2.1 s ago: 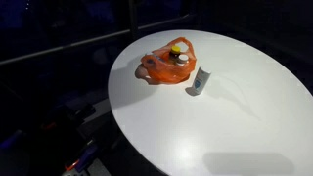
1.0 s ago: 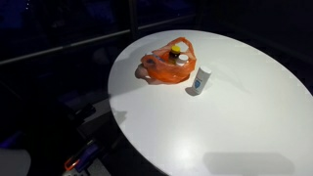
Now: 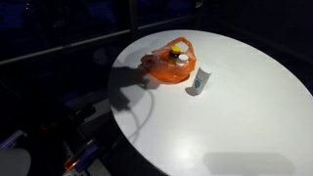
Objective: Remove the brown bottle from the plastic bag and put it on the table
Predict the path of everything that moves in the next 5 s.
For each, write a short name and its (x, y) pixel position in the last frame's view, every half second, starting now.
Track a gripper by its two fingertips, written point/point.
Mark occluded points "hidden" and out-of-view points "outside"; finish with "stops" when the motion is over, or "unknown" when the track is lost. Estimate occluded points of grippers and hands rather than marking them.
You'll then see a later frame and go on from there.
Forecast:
brown bottle with yellow cap: (174, 57) (174, 57) (174, 57) (174, 57) (174, 57) (174, 57) (174, 57) (173, 57) (173, 57) (174, 57) (177, 47)
gripper: (192, 17)/(166, 10) (192, 22)/(170, 14) (190, 27)/(169, 19) (186, 42)/(167, 34) (182, 52)/(165, 43) (181, 51)/(164, 43) (180, 53)/(163, 45) (178, 54)/(165, 48) (178, 54)/(167, 49) (179, 54)/(170, 49) (180, 52)/(172, 48)

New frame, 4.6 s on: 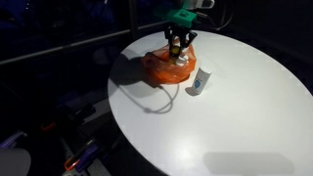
brown bottle with yellow cap: (174, 57) (178, 44) (183, 32) (198, 23) (214, 28) (217, 46) (215, 61) (213, 68) (212, 71) (212, 75) (211, 76)
gripper: (179, 54)/(171, 50) (180, 50)/(172, 46) (185, 29)/(176, 26) (208, 9)/(196, 6) (225, 20)/(213, 15) (225, 42)/(215, 36) (223, 57)/(213, 51) (219, 68)/(210, 62) (218, 72)/(210, 66) (223, 54)/(204, 43) (212, 37)/(192, 27)

